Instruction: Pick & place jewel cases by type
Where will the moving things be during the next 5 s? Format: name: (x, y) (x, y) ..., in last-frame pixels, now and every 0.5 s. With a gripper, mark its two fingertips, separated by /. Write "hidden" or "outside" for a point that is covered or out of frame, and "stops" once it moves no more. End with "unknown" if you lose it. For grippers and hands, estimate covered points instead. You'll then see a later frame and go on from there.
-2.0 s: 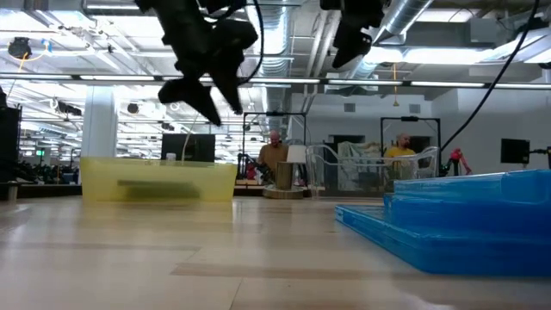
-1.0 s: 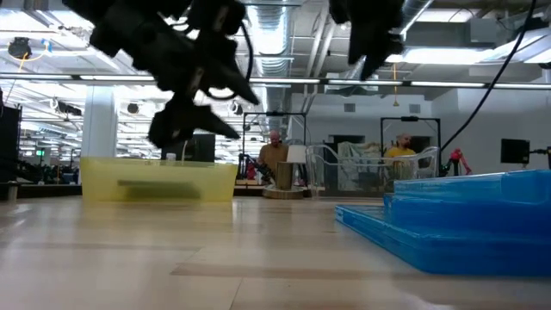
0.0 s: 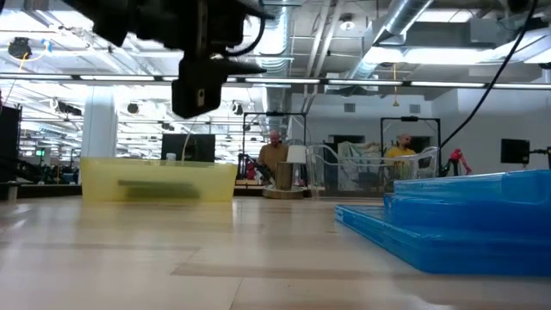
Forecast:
blue translucent disc case: (504, 187) (504, 187) (504, 187) (514, 169) (530, 135) (531, 120) (523, 119) (485, 142) (465, 171) (445, 171) (424, 171)
blue translucent disc case: (491, 214) (491, 214) (491, 214) (487, 214) (473, 214) (456, 213) (437, 213) (416, 212) (387, 210) (366, 209) (345, 207)
blue translucent disc case: (461, 236) (461, 236) (461, 236) (458, 236) (452, 235) (446, 234) (438, 234) (430, 234) (408, 233) (393, 233) (378, 232)
robot's left gripper: (263, 71)/(270, 22) (260, 86)/(278, 44) (347, 122)/(373, 70) (421, 192)/(464, 134) (412, 196)/(454, 142) (441, 149)/(473, 89) (449, 103)/(470, 42) (423, 118)/(450, 61) (387, 171)/(418, 129) (389, 161)/(393, 155) (385, 145)/(389, 140)
robot's right gripper: outside outside outside outside outside outside outside (523, 197)/outside (452, 164)/(482, 193) (433, 129)/(459, 169) outside

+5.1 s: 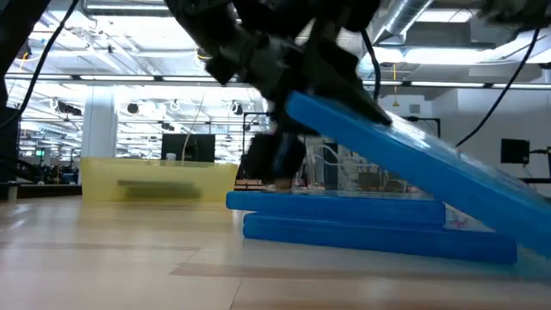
blue translucent disc case: (420, 171) (345, 112) (318, 59) (338, 67) (358, 76) (379, 84) (376, 126) (370, 144) (368, 158) (369, 166) (369, 168)
blue translucent disc case: (341, 207) (330, 204) (323, 202) stops
robot's left gripper: (383, 131)/(386, 126) (312, 72)/(314, 69) (301, 50)/(302, 49) (320, 27)/(320, 27) (335, 29)/(335, 29) (357, 90)/(357, 91) (353, 122)/(354, 127) (351, 130)/(351, 138) (350, 129)/(351, 139) (345, 140)/(350, 145) (348, 133)/(355, 135)
robot's right gripper: outside outside outside (466, 32)/(472, 75) (462, 61)/(475, 96) (529, 90)/(543, 117) (529, 92)/(543, 119) (523, 92)/(537, 118) (509, 93)/(524, 118) (497, 94)/(513, 118) (479, 100)/(494, 122)

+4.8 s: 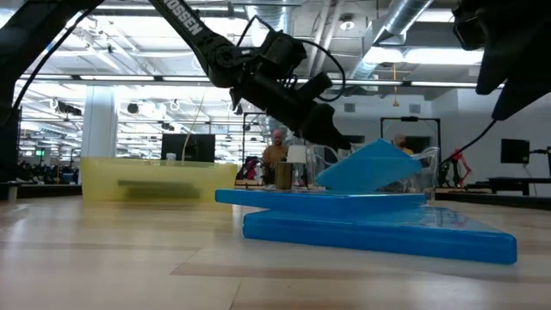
blue translucent disc case: (323, 202) (323, 202) (323, 202) (323, 202) (313, 201) (287, 189) (270, 177) (284, 165) (289, 71) (291, 24) (297, 17)
blue translucent disc case: (375, 232) (375, 232) (375, 232) (375, 232) (362, 228) (355, 226) (355, 226) (343, 222) stops
robot's left gripper: (344, 144)/(350, 147) (336, 117)/(345, 111) (277, 142)/(289, 122) (247, 177)/(261, 158) (247, 198)/(261, 177) (261, 206)/(276, 177) (264, 194)/(273, 176) (275, 162)/(276, 161) (283, 74)/(283, 74) (289, 21)/(289, 21) (292, 22)/(292, 22)
robot's right gripper: (482, 98)/(498, 121) (477, 100)/(495, 122) (459, 84)/(494, 110) (421, 126)/(462, 159) (387, 182)/(429, 214) (334, 175)/(365, 201) (310, 166)/(336, 191) (312, 29)/(326, 66) outside outside outside/(478, 33)

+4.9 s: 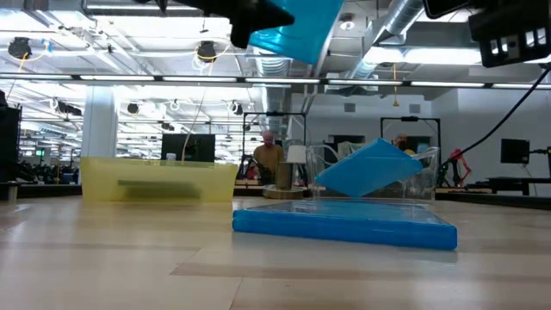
blue translucent disc case: (300, 15) (287, 24) (289, 24) (296, 19) (291, 27) (284, 44) (293, 58) (326, 80) (360, 103) (375, 123) (361, 162)
robot's left gripper: (294, 21)/(294, 21) (284, 30)/(284, 30) (291, 28)/(291, 28) (298, 15)/(298, 15) (299, 8)/(299, 8) (285, 41)/(285, 41) (300, 53)/(300, 53) (339, 74)/(339, 74) (358, 119)/(358, 119) (356, 129)/(357, 134) (350, 133)/(356, 142)
robot's right gripper: outside/(479, 28) outside/(472, 37) outside/(457, 44) (430, 16)/(446, 57) (417, 33)/(442, 66) (408, 48)/(432, 79) (411, 72)/(430, 98) (451, 86)/(465, 108) (496, 99)/(507, 117) (493, 100)/(506, 117) (487, 99)/(500, 116)

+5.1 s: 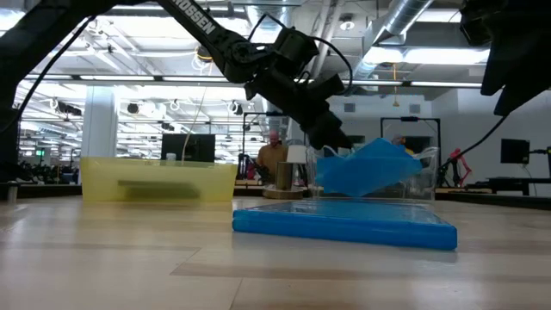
blue translucent disc case: (343, 222) (343, 222) (343, 222) (343, 222) (343, 222) (327, 220) (282, 197) (273, 190) (245, 138) (238, 43) (293, 30)
robot's left gripper: (346, 136)/(353, 145) (347, 123)/(357, 127) (328, 102)/(342, 79) (267, 146)/(285, 123) (247, 198)/(273, 170) (238, 215)/(265, 187) (246, 215)/(273, 189) (262, 206)/(279, 188) (260, 163)/(264, 154) (246, 57)/(247, 47) (296, 10)/(295, 3)
robot's right gripper: (487, 99)/(500, 116) (487, 99)/(500, 116) (487, 98)/(499, 115) (515, 110)/(519, 129) (522, 226)/(514, 233) (427, 229)/(433, 236) (323, 206)/(336, 216) (311, 201)/(322, 211) (317, 177)/(323, 191) (350, 125)/(350, 138) (405, 58)/(406, 70)

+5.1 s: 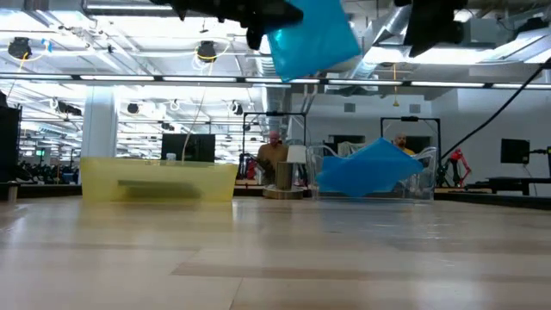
blue translucent disc case: (312, 33) (323, 67) (352, 121) (346, 119) (339, 126) (340, 130) (346, 158) (349, 167) stops
clear plastic bin: (372, 173) (372, 173) (371, 173) (364, 174) stops
robot's left gripper: (302, 19)/(302, 14) (319, 55)/(321, 55) (354, 111)/(356, 113) (348, 109)/(349, 112) (342, 117)/(343, 120) (340, 120)/(345, 129) (342, 121)/(350, 129) (338, 106)/(351, 101) (321, 98)/(333, 89) (310, 109)/(322, 101) (307, 110)/(319, 105)
robot's right gripper: (406, 50)/(410, 62) (417, 60)/(423, 66) (446, 64)/(455, 68) (447, 63)/(455, 66) (442, 62)/(450, 65) (442, 62)/(450, 65) (441, 62)/(448, 65) (423, 66)/(427, 68) (405, 119)/(403, 116) (383, 134)/(381, 132) (370, 152)/(368, 146)

